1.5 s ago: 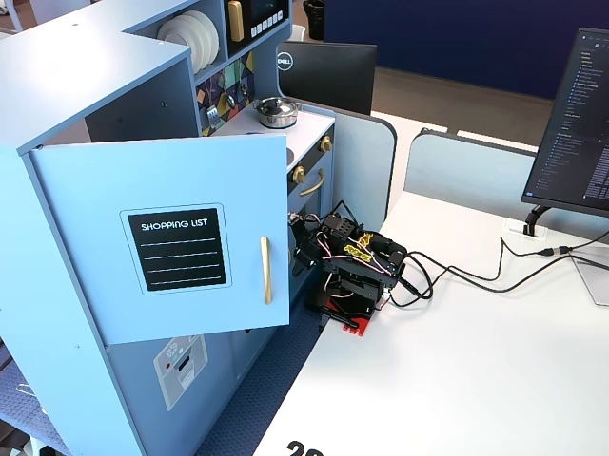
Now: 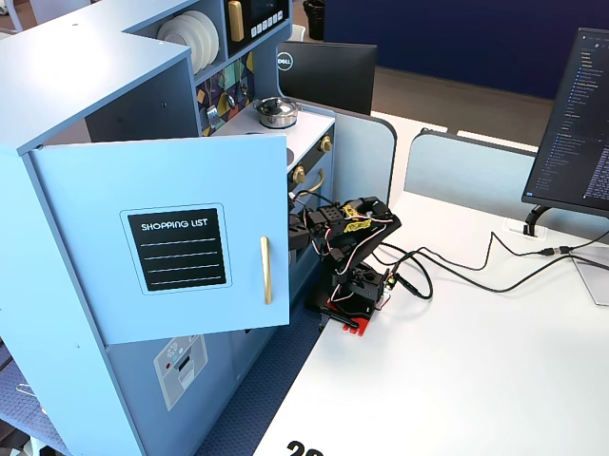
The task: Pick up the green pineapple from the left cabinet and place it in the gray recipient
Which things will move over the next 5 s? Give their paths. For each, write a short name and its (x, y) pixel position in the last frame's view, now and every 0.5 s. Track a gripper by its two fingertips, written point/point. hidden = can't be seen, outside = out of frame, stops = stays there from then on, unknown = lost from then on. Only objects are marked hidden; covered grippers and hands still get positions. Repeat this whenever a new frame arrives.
green toy pineapple: hidden hidden hidden hidden hidden hidden hidden (273, 144) (231, 140) (215, 146) hidden
black robot gripper: (245, 230)/(238, 254) (232, 229)/(224, 250) (218, 228)/(210, 247) (210, 226)/(203, 242) (213, 220)/(206, 236) (216, 214)/(209, 229) (259, 193)/(251, 208) (268, 148)/(259, 162) (230, 146)/(222, 160) (224, 149)/(214, 166) (249, 164)/(238, 184)

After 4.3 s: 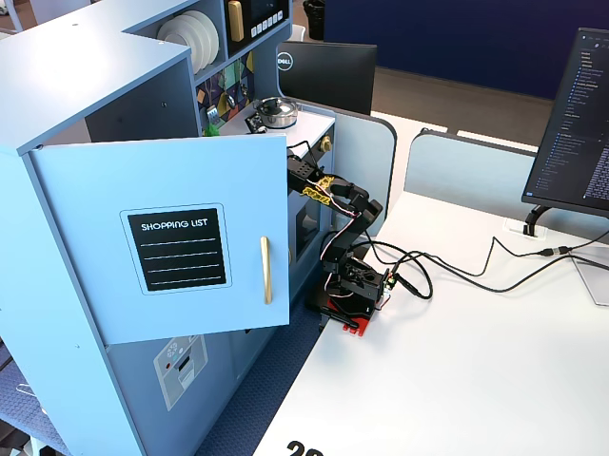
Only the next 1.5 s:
black robot gripper: (215, 152)/(207, 165) (238, 145)/(224, 167) (266, 193)/(260, 209) (271, 268)/(268, 274)

